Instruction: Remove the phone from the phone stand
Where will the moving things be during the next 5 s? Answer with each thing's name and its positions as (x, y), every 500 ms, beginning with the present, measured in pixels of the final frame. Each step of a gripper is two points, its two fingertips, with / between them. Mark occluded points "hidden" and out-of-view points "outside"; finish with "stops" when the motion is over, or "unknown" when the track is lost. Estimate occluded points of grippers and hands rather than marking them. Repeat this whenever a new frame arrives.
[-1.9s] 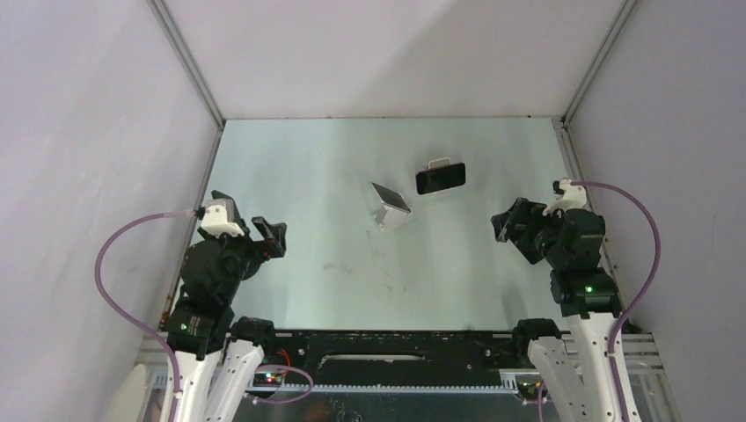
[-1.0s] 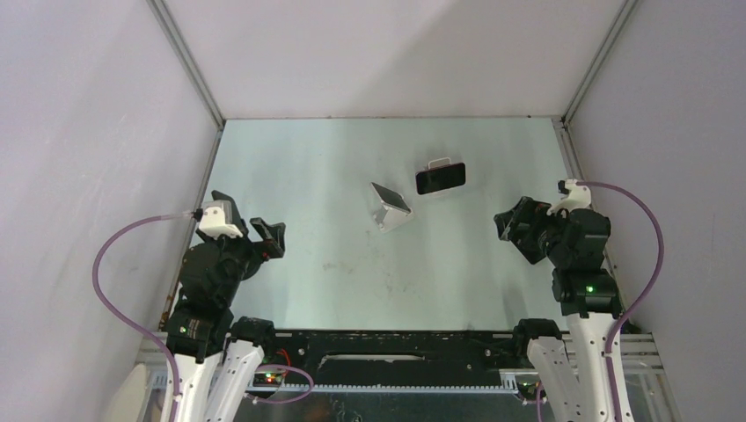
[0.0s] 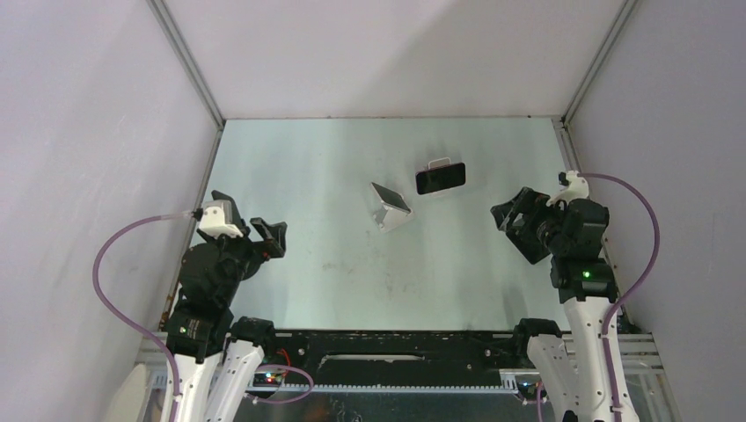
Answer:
robot's left gripper: (249, 227)/(283, 223) (224, 212)/(260, 202) (217, 229)/(253, 215) (203, 229)/(240, 217) (197, 236)/(234, 223) stops
robot's right gripper: (494, 208)/(524, 215) (496, 206)/(525, 214) (489, 204)/(517, 213) (400, 202)/(425, 203) (288, 187)/(314, 189) (232, 190)/(257, 197) (226, 198)/(249, 207) (233, 215)/(256, 223) (234, 219)/(255, 226) (231, 219)/(251, 226) (227, 222)/(248, 228)

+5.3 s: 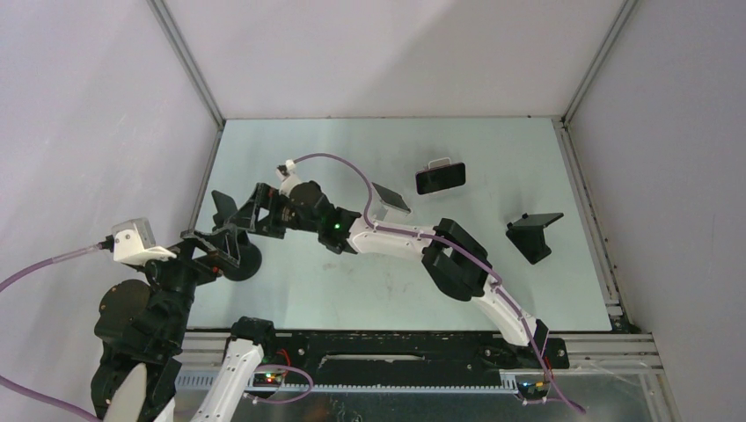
black phone: (230, 220) (230, 220) (230, 220) (230, 220) (230, 220) (230, 220) (230, 220) (230, 220) (236, 220) (244, 220) (263, 223)
black phone stand with round base: (238, 251) (238, 251) (238, 251) (238, 251) (238, 251) (238, 251) (238, 251) (238, 251) (244, 250) (251, 250) (273, 253)
robot's right gripper: (226, 223)/(247, 229) (222, 221)/(244, 227) (222, 221)/(247, 227) (225, 225)/(250, 230) (222, 224)/(247, 229) (221, 227)/(246, 232) (218, 227)/(243, 232) (216, 230)/(241, 235) (218, 232)/(237, 236) (223, 233)/(242, 236) (250, 237)/(270, 239)

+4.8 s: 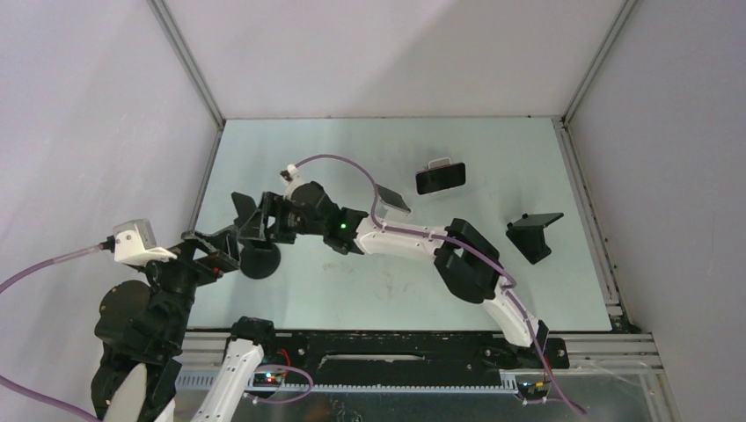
black phone: (249, 220) (296, 231) (358, 242) (413, 242) (434, 246) (436, 248) (436, 248) (436, 248) (436, 248) (438, 249) (431, 252)
black phone stand with round base: (256, 249) (311, 261) (360, 274) (404, 275) (420, 277) (422, 277) (422, 277) (422, 277) (421, 277) (420, 277) (412, 279)
robot's left gripper: (195, 237)/(233, 225) (207, 233)/(244, 224) (260, 218)/(291, 219) (323, 224)/(348, 239) (369, 247)/(388, 276) (397, 251)/(407, 288) (411, 239)/(420, 270) (423, 243)/(428, 271) (429, 244)/(433, 267) (433, 251)/(434, 262) (427, 251)/(429, 262)
robot's right gripper: (239, 234)/(258, 236) (286, 245)/(306, 246) (348, 259)/(365, 262) (404, 257)/(419, 264) (423, 259)/(436, 266) (424, 263)/(436, 268) stops

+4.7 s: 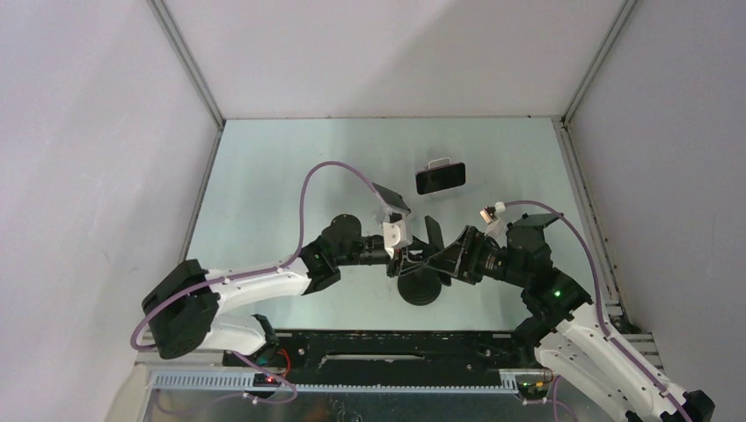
black phone: (438, 249) (424, 254) (415, 268) (405, 281) (404, 285) (405, 286) (407, 289) (410, 294) (416, 296) (412, 288) (410, 283)
black phone stand with round base: (420, 277) (405, 281) (397, 288) (389, 296) (388, 297) (388, 297) (389, 295) (390, 287) (392, 275) stops
robot's left gripper: (432, 250)/(434, 262) (418, 255)/(420, 266) (400, 276)/(400, 288) (397, 282)/(397, 295) (398, 284)/(398, 297) (400, 284)/(399, 297) (400, 284)/(399, 297) (403, 294)/(401, 306) (403, 296)/(402, 307) (398, 270)/(400, 303) (401, 270)/(404, 293)
robot's right gripper: (424, 263)/(435, 269) (423, 265)/(437, 271) (410, 271)/(425, 275) (398, 273)/(416, 276) (394, 269)/(411, 273) (393, 268)/(407, 271) (393, 271)/(408, 270) (396, 292)/(407, 273) (396, 298)/(404, 274) (394, 278)/(406, 262) (393, 276)/(405, 263)

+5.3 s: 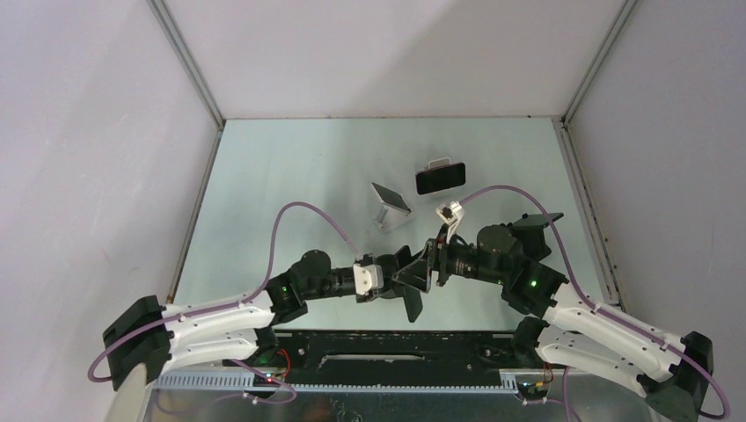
black phone: (409, 283) (410, 279) (410, 282) (413, 288) (409, 291) (406, 289) (406, 287) (406, 286) (404, 286) (400, 285) (389, 277)
black phone stand with round base: (392, 276) (393, 279) (397, 291) (396, 298) (395, 298) (395, 298) (395, 298) (394, 297) (393, 295) (389, 294) (378, 292)
robot's left gripper: (398, 269)/(400, 284) (403, 275)/(403, 282) (405, 287)/(405, 293) (405, 294)/(404, 300) (404, 271)/(402, 309) (403, 273)/(404, 307) (403, 276)/(405, 300) (402, 275)/(404, 298) (402, 286)/(403, 295) (399, 288)/(399, 297) (386, 279)/(388, 288)
robot's right gripper: (393, 275)/(406, 262) (395, 270)/(407, 256) (398, 288)/(403, 260) (406, 306)/(402, 272) (400, 310)/(396, 276) (396, 304)/(394, 270) (395, 303)/(393, 269) (395, 303)/(393, 269) (395, 302)/(394, 266) (405, 310)/(404, 264) (411, 293)/(422, 256)

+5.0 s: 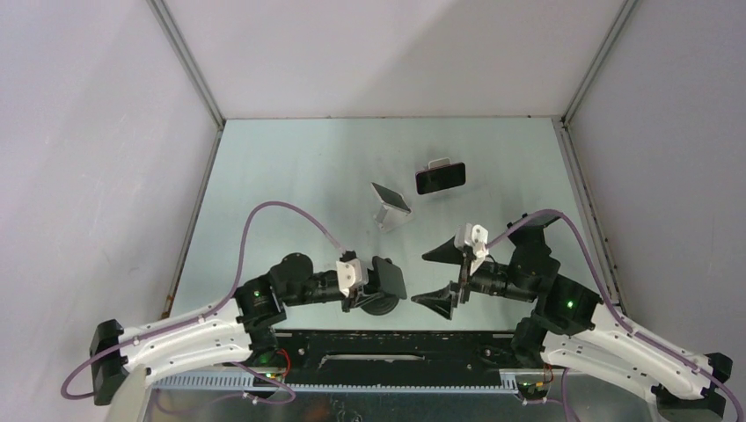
black phone stand with round base: (379, 291) (373, 297) (373, 301) (378, 307) stops
robot's left gripper: (387, 280)/(389, 289) (382, 281)/(384, 289) (382, 283)/(385, 291) (389, 293)/(390, 301) (390, 295)/(391, 303) (390, 296)/(391, 304) (390, 297)/(391, 305) (390, 298)/(390, 306) (390, 299)/(390, 307) (393, 292)/(395, 300) (399, 287)/(401, 296)
robot's right gripper: (411, 295)/(420, 257) (412, 289)/(424, 257) (403, 306)/(405, 266) (390, 305)/(388, 264) (385, 309)/(382, 270) (380, 306)/(379, 274) (380, 306)/(378, 274) (380, 311)/(377, 277) (379, 307)/(377, 276) (384, 297)/(380, 268) (386, 289)/(381, 262)

